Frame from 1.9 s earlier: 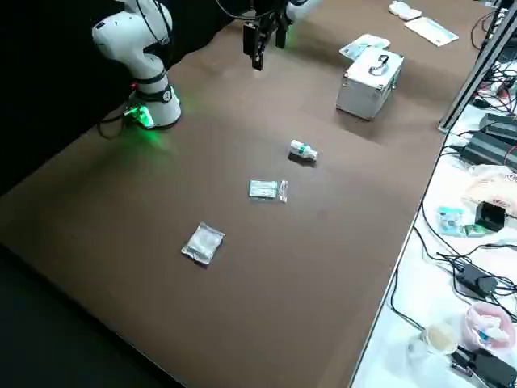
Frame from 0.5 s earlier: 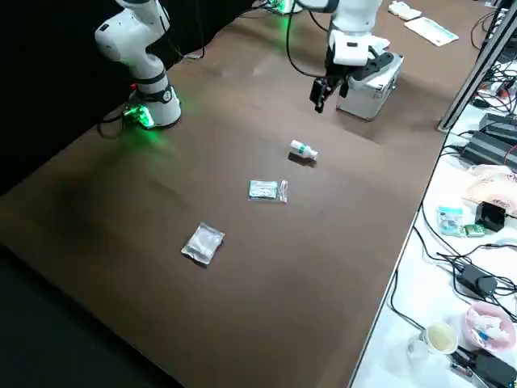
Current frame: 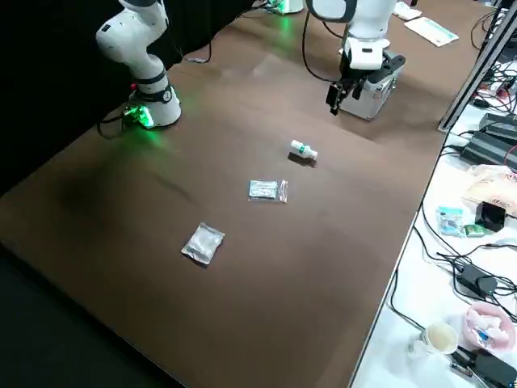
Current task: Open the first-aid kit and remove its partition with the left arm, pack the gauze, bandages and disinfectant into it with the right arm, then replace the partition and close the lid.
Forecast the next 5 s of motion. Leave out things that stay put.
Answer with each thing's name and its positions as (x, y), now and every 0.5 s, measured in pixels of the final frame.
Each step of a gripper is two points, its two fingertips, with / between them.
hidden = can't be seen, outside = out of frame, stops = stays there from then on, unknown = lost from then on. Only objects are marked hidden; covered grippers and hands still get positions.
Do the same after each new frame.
left gripper: (334, 116)/(338, 106) (346, 118)/(350, 108) (359, 121)/(362, 110) (361, 117)/(364, 107) (361, 113)/(365, 102) (360, 111)/(365, 99) stops
right gripper: outside outside (383, 28)/(406, 25) (382, 37)/(404, 35) (380, 47)/(401, 46) (380, 54)/(400, 53) (380, 56)/(399, 56) (380, 58)/(398, 58) (380, 59)/(395, 59) (380, 59)/(391, 59) (380, 59)/(388, 59)

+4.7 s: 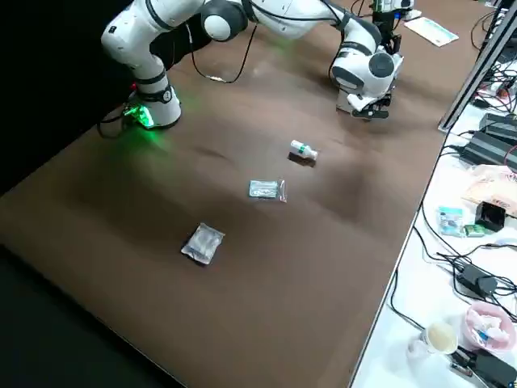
silver first-aid case: (370, 82) (370, 82) (370, 82) (370, 82) (370, 82) (370, 82) (370, 81) (369, 77) (368, 74) stops
right gripper: (380, 59)/(390, 59) (380, 59)/(387, 59) (381, 59)/(385, 60) (381, 57)/(385, 58) (381, 54)/(385, 55) (381, 51)/(385, 52) (379, 46)/(383, 47) (374, 39)/(378, 40) (369, 32)/(373, 33) (365, 31)/(369, 32) (361, 29)/(365, 30)

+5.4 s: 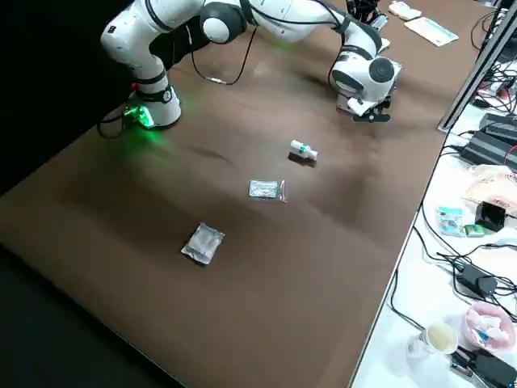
left gripper: (358, 113)/(363, 102) (358, 113)/(363, 102) (358, 113)/(363, 102) (358, 113)/(363, 102) (358, 113)/(363, 102) (358, 113)/(363, 102) (359, 114)/(363, 103) (355, 118)/(358, 107) (347, 124)/(348, 114) (330, 136)/(332, 125) (313, 147)/(317, 137)
right gripper: (358, 28)/(362, 29) (355, 28)/(360, 29) (352, 28)/(357, 29) (352, 22)/(357, 23) (352, 12)/(357, 14) (352, 2)/(358, 4) (365, 4)/(370, 4) (374, 12)/(380, 12) (381, 23)/(389, 23) (380, 35)/(388, 35) (379, 48)/(387, 48)

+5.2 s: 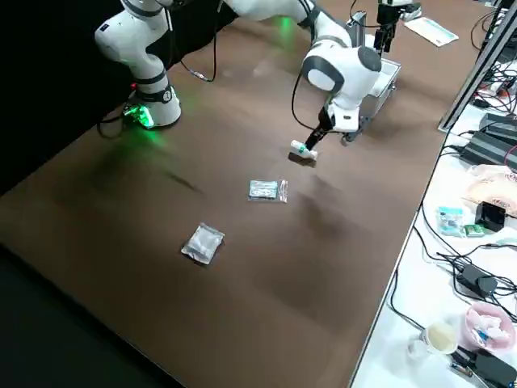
left gripper: (306, 151)/(310, 141) (302, 154)/(306, 144) (298, 157)/(302, 146) (294, 159)/(299, 148) (292, 158)/(297, 147) (290, 157)/(296, 146) (290, 157)/(296, 146) (291, 156)/(297, 146) stops
right gripper: (378, 53)/(387, 53) (377, 60)/(386, 57) (376, 66)/(385, 61) (376, 72)/(384, 66) (374, 74)/(382, 68) (372, 77)/(380, 70) (370, 78)/(378, 70) (368, 78)/(376, 70) (366, 78)/(374, 70) stops

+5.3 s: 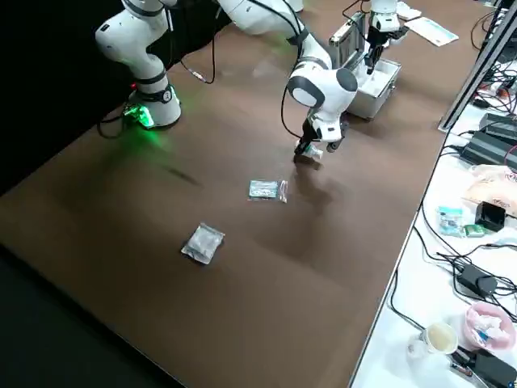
white partition tray: (372, 76) (383, 59) (394, 43) (411, 29) (426, 27) (421, 47) (419, 57) (418, 62) (418, 67) stops
small white disinfectant bottle: (309, 150) (310, 150) (312, 149) (321, 143) (336, 131) (354, 108) (363, 95) (367, 87) (372, 78) (369, 81) (366, 83)
left gripper: (296, 156)/(301, 146) (297, 155)/(303, 146) (299, 155)/(305, 145) (307, 149)/(313, 139) (321, 135)/(327, 126) (339, 112)/(345, 103) (349, 99)/(354, 90) (354, 90)/(359, 81) (359, 82)/(364, 73) (360, 86)/(365, 77) (361, 91)/(366, 81)
right gripper: (368, 74)/(372, 72) (380, 57)/(383, 55) (392, 39)/(395, 38) (409, 26)/(412, 25) (422, 24)/(426, 22) (419, 43)/(423, 41) (419, 52)/(422, 50) (419, 57)/(423, 54) (419, 61)/(423, 58) outside outside

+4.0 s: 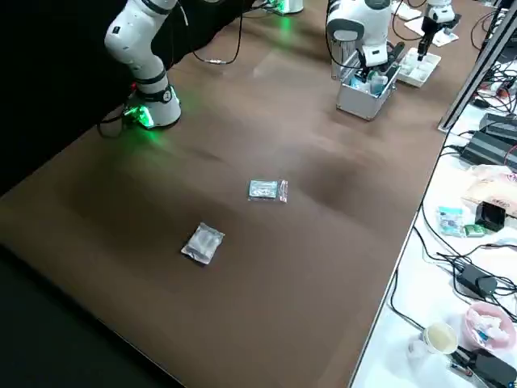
left gripper: (359, 82)/(364, 73) (360, 86)/(365, 77) (361, 91)/(366, 81) (353, 106)/(357, 96) (328, 143)/(330, 132) (302, 181)/(304, 169) (284, 205)/(285, 193) (278, 211)/(279, 197) (275, 213)/(276, 199) (275, 209)/(277, 198) (275, 205)/(278, 196)

